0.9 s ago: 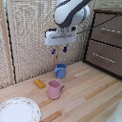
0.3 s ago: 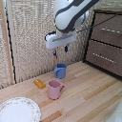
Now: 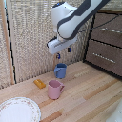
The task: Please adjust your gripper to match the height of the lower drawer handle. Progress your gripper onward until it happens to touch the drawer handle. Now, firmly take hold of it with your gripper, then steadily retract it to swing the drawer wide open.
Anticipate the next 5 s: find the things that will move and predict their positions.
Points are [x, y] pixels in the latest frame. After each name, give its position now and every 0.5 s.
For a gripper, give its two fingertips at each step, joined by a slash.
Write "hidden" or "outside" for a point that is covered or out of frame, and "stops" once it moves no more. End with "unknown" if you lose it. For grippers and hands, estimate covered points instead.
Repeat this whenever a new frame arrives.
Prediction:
gripper: [69, 52]/[60, 57] [73, 53]/[65, 60] [76, 53]/[70, 61] [82, 53]/[77, 62] [87, 54]/[82, 63] [89, 56]/[86, 66] [97, 54]/[93, 63] [104, 52]/[100, 61] [109, 54]/[105, 62] [108, 56]/[104, 62] [106, 59]/[106, 60]

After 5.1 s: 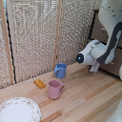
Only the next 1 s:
brown fabric drawer: [105, 58] [104, 60] [102, 62]
gripper: [106, 59]/[105, 60] [98, 62]/[98, 63] [93, 64]/[92, 65]

